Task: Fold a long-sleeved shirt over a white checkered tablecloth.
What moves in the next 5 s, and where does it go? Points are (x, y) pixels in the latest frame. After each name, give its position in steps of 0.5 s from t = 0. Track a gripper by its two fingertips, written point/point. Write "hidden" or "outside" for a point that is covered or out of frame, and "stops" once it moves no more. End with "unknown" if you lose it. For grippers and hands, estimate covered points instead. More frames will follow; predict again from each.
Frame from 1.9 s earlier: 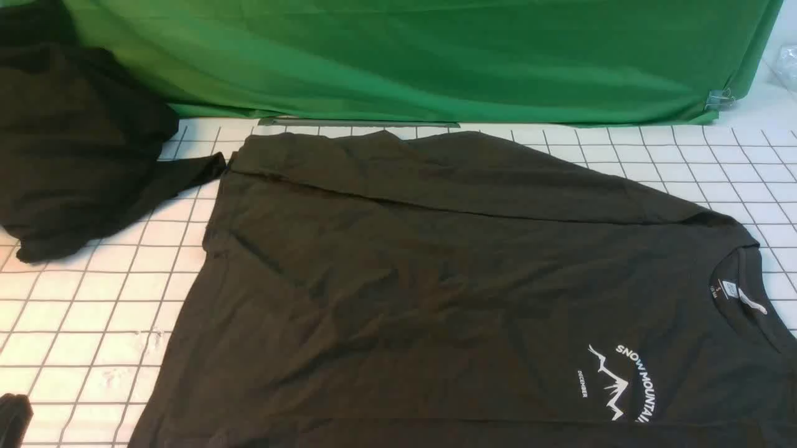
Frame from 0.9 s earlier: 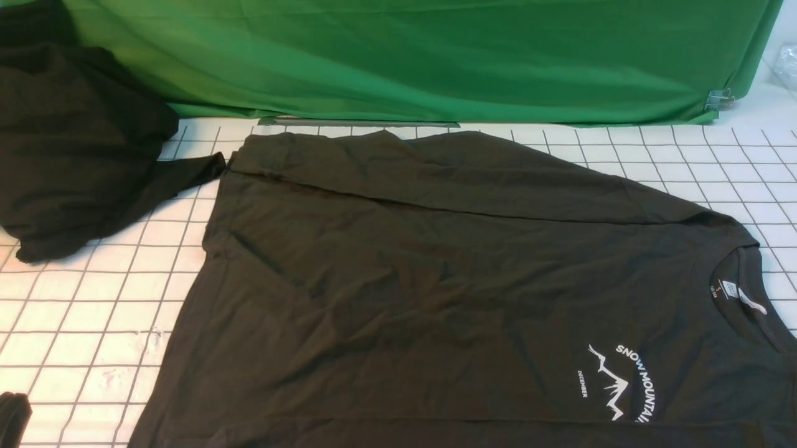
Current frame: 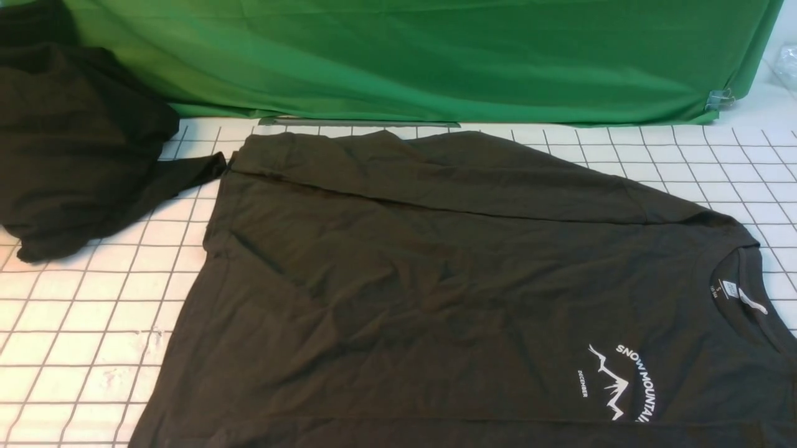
black long-sleeved shirt: (463, 311) (463, 311) (463, 311) (463, 311) (460, 309) (454, 306) stops
robot's left gripper: outside (135, 432)/(136, 432) (173, 438)/(181, 440) (170, 439)/(225, 447) outside (232, 348)/(234, 348) (251, 156)/(253, 157) (256, 210)/(274, 218) (203, 138)/(249, 141) (248, 168)/(282, 164) (266, 176)/(297, 169)
robot's right gripper: outside outside (716, 387)/(717, 386) (707, 369)/(709, 369) (706, 369)/(709, 368) (704, 360)/(708, 358) (699, 355)/(705, 352) stops

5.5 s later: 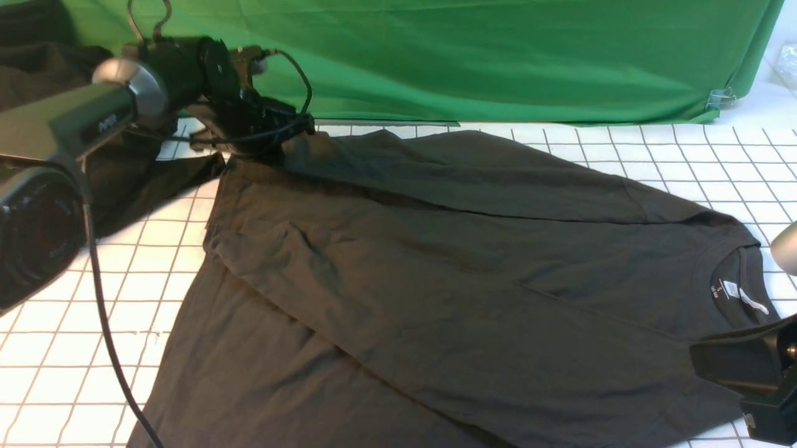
black long-sleeved shirt: (448, 304) (445, 308) (441, 313) (438, 316) (438, 316) (438, 316) (438, 316) (436, 317) (430, 320) stops
robot's left gripper: (279, 157)/(281, 156) (255, 127)/(257, 127) (241, 278)/(244, 277) (194, 371)/(232, 370) (152, 311)/(202, 314) (152, 404)/(153, 404) outside outside outside outside outside
robot's right gripper: (697, 360)/(705, 356) (712, 353)/(720, 350) (714, 350)/(723, 346) (713, 350)/(722, 347) (715, 351)/(723, 348) (754, 366)/(754, 366) (707, 381)/(707, 381) (706, 382)/(707, 382) (710, 402)/(712, 401) outside outside

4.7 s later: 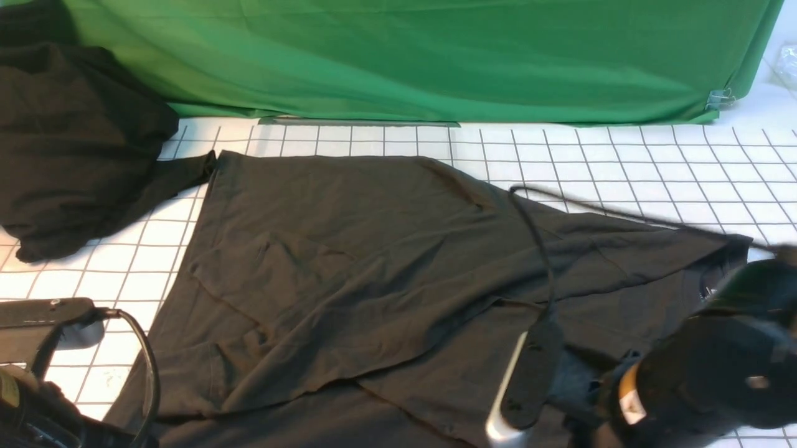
black long-sleeved shirt: (427, 321) (427, 321) (421, 333) (429, 302) (436, 271) (441, 254) (442, 257) stops
robot's left gripper: outside outside outside (134, 204)/(137, 204) (175, 136)/(178, 136) (176, 146)/(201, 145) (214, 114)/(222, 114) (320, 274)/(320, 274) (303, 299)/(303, 299) stops
robot's right gripper: outside outside outside (591, 261)/(593, 259) (518, 175)/(520, 173) (491, 188)/(515, 167) (684, 139)/(687, 137) (757, 218)/(792, 216) (704, 258)/(733, 257) (741, 220)/(743, 220) (736, 202)/(786, 198)

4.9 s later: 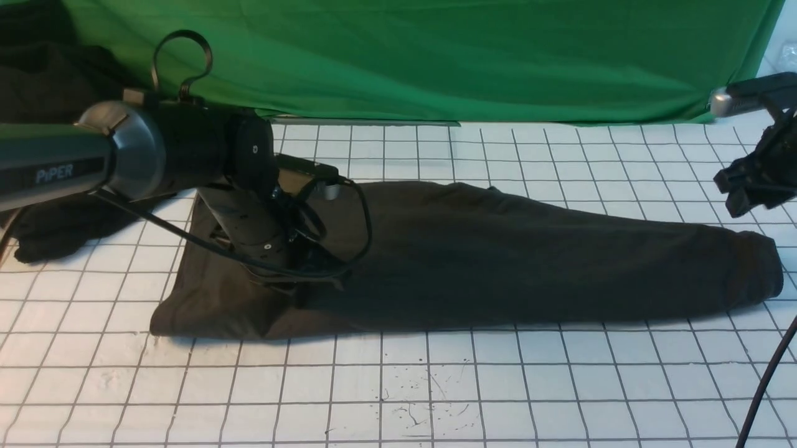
black long-sleeved shirt: (446, 261) (445, 261) (445, 261) (468, 257) (510, 245) (435, 254) (421, 265) stops
robot's left gripper: (303, 299)/(303, 299) (293, 220)/(294, 220) (260, 205)/(260, 205) (229, 189)/(229, 189) (205, 174)/(205, 174) (215, 176)/(215, 176) (222, 179)/(222, 179) (223, 208)/(224, 208) (286, 247)/(298, 247) (294, 268)/(321, 264) (301, 247)/(302, 247)
robot's right gripper: (732, 209)/(765, 204) (760, 228)/outside (707, 283)/(756, 287) (791, 254)/(795, 254) (732, 92)/(736, 92) (399, 142)/(403, 142) (273, 230)/(316, 223) (497, 112)/(500, 111) (654, 198)/(654, 198) (599, 180)/(599, 180) (597, 179)/(597, 179)

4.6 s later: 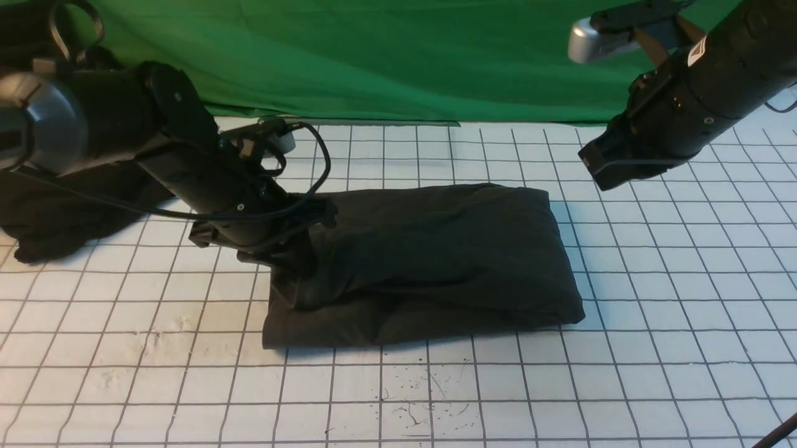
robot's left gripper: (304, 269)/(313, 268) (297, 236)/(298, 236) (272, 224)/(274, 224) (237, 182)/(268, 188) (340, 275)/(341, 275) (301, 303)/(302, 303) (142, 137)/(142, 137) (32, 366)/(33, 366) (39, 389)/(40, 390) (22, 380)/(23, 381) (11, 374)/(12, 374)
robot's right gripper: (598, 180)/(598, 180) (597, 179)/(597, 179) (591, 189)/(591, 188) (582, 203)/(583, 202) (519, 286)/(519, 286) (526, 281)/(526, 281) outside outside outside outside outside

